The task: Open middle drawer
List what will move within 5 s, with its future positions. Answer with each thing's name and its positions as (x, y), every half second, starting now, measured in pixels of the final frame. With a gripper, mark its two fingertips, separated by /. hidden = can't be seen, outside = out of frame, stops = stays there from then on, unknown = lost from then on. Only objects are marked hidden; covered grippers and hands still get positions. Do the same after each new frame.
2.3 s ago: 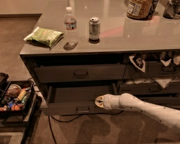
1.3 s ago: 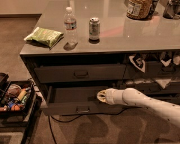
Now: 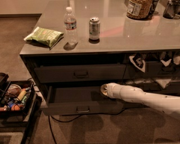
dark grey drawer with metal handle: (82, 96) (82, 96) (82, 96) (82, 96) (82, 96) (82, 96) (82, 96) (82, 96) (82, 98) (82, 101) (82, 103)
robot gripper: (102, 87)/(101, 89) (102, 87)/(102, 89) (103, 88)/(102, 90) (102, 88)/(101, 90) (101, 89)/(100, 91) (102, 92)/(102, 94) (102, 94)/(102, 96) (102, 95)/(102, 97) (102, 98)/(102, 100) (103, 102)/(103, 104) (102, 106)/(103, 108)

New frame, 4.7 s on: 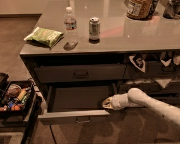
dark grey drawer with metal handle: (82, 102) (82, 103) (83, 104) (83, 105) (83, 106) stops
robot gripper: (103, 104)/(103, 105) (102, 107)/(103, 109) (102, 110)/(102, 112) (101, 114)/(102, 116) (101, 119)/(102, 121) (101, 123)/(102, 125) (101, 114)/(102, 116) (102, 100)/(102, 102) (103, 90)/(103, 92) (104, 90)/(104, 92) (103, 95)/(103, 97)

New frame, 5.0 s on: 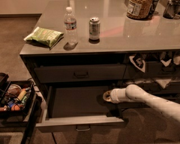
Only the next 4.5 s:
dark grey drawer with metal handle: (83, 107) (83, 107) (83, 108) (83, 111) (83, 114) (83, 117) stops
robot gripper: (103, 95)/(103, 97) (103, 103)/(103, 105) (103, 110)/(103, 112) (103, 115)/(103, 117) (103, 121)/(103, 123) (103, 124)/(103, 126) (102, 114)/(102, 117) (101, 102)/(101, 104) (107, 97)/(107, 99) (122, 97)/(122, 99)

